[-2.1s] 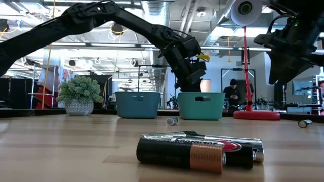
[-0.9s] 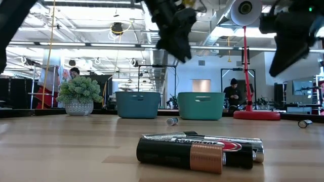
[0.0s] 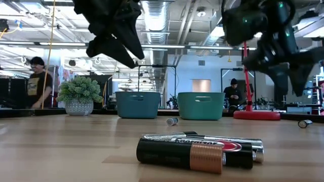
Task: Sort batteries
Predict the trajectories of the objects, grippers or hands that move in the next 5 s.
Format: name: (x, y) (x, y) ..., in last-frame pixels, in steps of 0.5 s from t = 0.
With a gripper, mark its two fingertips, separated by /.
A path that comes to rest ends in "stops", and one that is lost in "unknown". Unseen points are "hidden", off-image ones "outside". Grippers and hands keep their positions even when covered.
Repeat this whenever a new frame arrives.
silver and black battery: (305, 124) (305, 124) (301, 117) (259, 87) (175, 64) (140, 85) hidden hidden hidden hidden hidden
robot's left gripper: (136, 67)/(143, 59) (131, 69)/(139, 61) (117, 77)/(123, 74) (105, 74)/(108, 72) (93, 76)/(95, 74) (77, 71)/(77, 66) (75, 70)/(74, 65) (78, 70)/(78, 65) (87, 67)/(87, 62) (108, 75)/(110, 72) (153, 87)/(164, 84)
robot's right gripper: (304, 96)/(288, 93) (323, 121)/(299, 119) (309, 130)/(306, 130) (257, 81)/(257, 81) (164, 55)/(164, 56) (136, 88)/(137, 88) (142, 99)/(147, 100) (145, 72)/(150, 74) (164, 45)/(168, 48) (226, 56)/(231, 60) (268, 66)/(271, 70)

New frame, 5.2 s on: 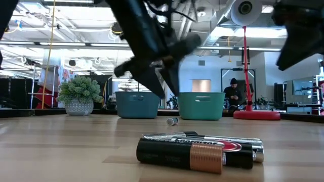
silver and black battery: (172, 121) (172, 121) (172, 121) (167, 108) (161, 83) (149, 83) hidden hidden hidden hidden hidden
robot's left gripper: (165, 98)/(177, 96) (164, 115)/(177, 115) (164, 132)/(175, 133) (166, 126)/(169, 126) (166, 70)/(168, 70) (149, 86)/(150, 86) (141, 106)/(141, 106) (141, 106)/(143, 106) (139, 105)/(141, 105) (153, 81)/(156, 79) (170, 56)/(174, 52)
robot's right gripper: (277, 66)/(280, 70) (305, 67)/(307, 70) (308, 67)/(311, 70) (308, 67)/(311, 70) (304, 88)/(309, 93) (271, 97)/(278, 103) (246, 97)/(255, 101) (239, 94)/(247, 99) (239, 96)/(247, 100) (255, 75)/(261, 80) (285, 51)/(287, 58)

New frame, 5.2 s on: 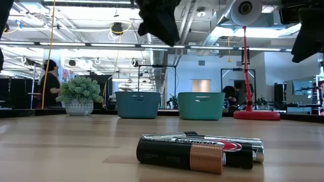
silver and black battery: (170, 141) (170, 141) (170, 141) (170, 141) (170, 141) (170, 141) (170, 141) (170, 141) (168, 140) (160, 139) (158, 138)
robot's left gripper: (174, 46)/(178, 42) (174, 33)/(178, 26) (165, 16)/(170, 7) (177, 55)/(191, 43) (166, 122)/(181, 124) (161, 126)/(175, 129) (153, 129)/(165, 133) (144, 124)/(155, 128) (166, 122)/(180, 125) (153, 136)/(164, 142) (136, 152)/(143, 162)
robot's right gripper: (293, 55)/(295, 62) (299, 67)/(300, 73) (301, 70)/(303, 76) (316, 68)/(314, 74) outside/(323, 72) outside stops

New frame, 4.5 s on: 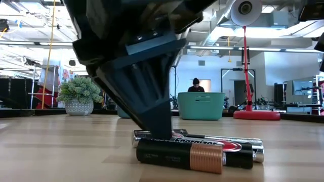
silver and black battery: (160, 139) (158, 138) (156, 136) (169, 64) (146, 82) hidden hidden hidden hidden hidden hidden
robot's left gripper: (153, 136)/(164, 142) (136, 152)/(143, 162) (152, 154)/(155, 156) (170, 67)/(172, 67) (148, 84)/(149, 84) (139, 104)/(140, 104) (137, 108)/(139, 108) (144, 102)/(147, 101) (161, 77)/(164, 75) (182, 55)/(188, 50) (181, 30)/(191, 20)
robot's right gripper: outside outside outside (313, 69)/(310, 74) (283, 74)/(287, 78) (272, 76)/(277, 80) (268, 77)/(274, 81) (268, 77)/(274, 81) (268, 78)/(274, 81) (272, 78)/(276, 81) (287, 75)/(288, 79)

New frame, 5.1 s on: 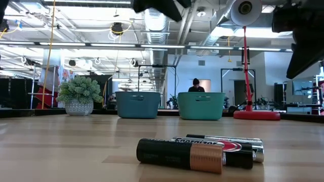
black and copper battery: (181, 156) (181, 156) (181, 156) (181, 156) (167, 153) (164, 153) (167, 153) (170, 153) (165, 152) (133, 145) (139, 115)
Energizer battery with red logo: (213, 152) (213, 152) (213, 152) (213, 152) (219, 152) (242, 150) (268, 148) (287, 145) (303, 143) (314, 141) (319, 140)
silver and black battery: (225, 148) (225, 148) (225, 148) (225, 148) (231, 146) (254, 141) (275, 137) (291, 134) (304, 131) (313, 129) (318, 127)
robot's left gripper: (180, 22)/(189, 10) (181, 59)/(181, 54) (199, 70)/(202, 54) (188, 104)/(186, 104) (154, 145)/(143, 159) (163, 140)/(158, 152) (147, 137)/(161, 137) (153, 144)/(181, 138) (157, 167)/(184, 166) (109, 172)/(124, 179) (115, 166)/(119, 168)
robot's right gripper: (289, 75)/(289, 78) (297, 74)/(296, 77) (304, 72)/(302, 76) stops

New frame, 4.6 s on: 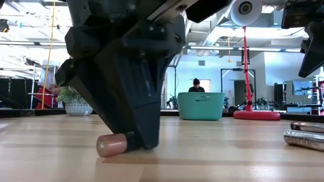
black and copper battery: (126, 143) (143, 107) (160, 72) (175, 76) (182, 87) (187, 95) hidden hidden hidden hidden hidden
Energizer battery with red logo: (316, 141) (320, 140) (323, 139) stops
silver and black battery: (314, 128) (319, 127) (323, 125) (323, 123) stops
robot's left gripper: (107, 171)/(121, 178) (119, 157)/(123, 159) (157, 77)/(159, 77) (178, 76)/(179, 75) (186, 94)/(187, 93) (194, 99)/(195, 98) (194, 98)/(196, 97) (189, 75)/(191, 73) (162, 68)/(164, 65) (136, 66)/(139, 63) (137, 65)/(140, 62)
robot's right gripper: (304, 73)/(302, 77) (308, 73)/(305, 77) (313, 72)/(311, 77) (295, 73)/(297, 78) (278, 76)/(284, 80) (275, 76)/(282, 80) (276, 77)/(283, 81) (260, 77)/(267, 81) (258, 85)/(264, 86) (288, 103)/(293, 102) (300, 106)/(307, 104)

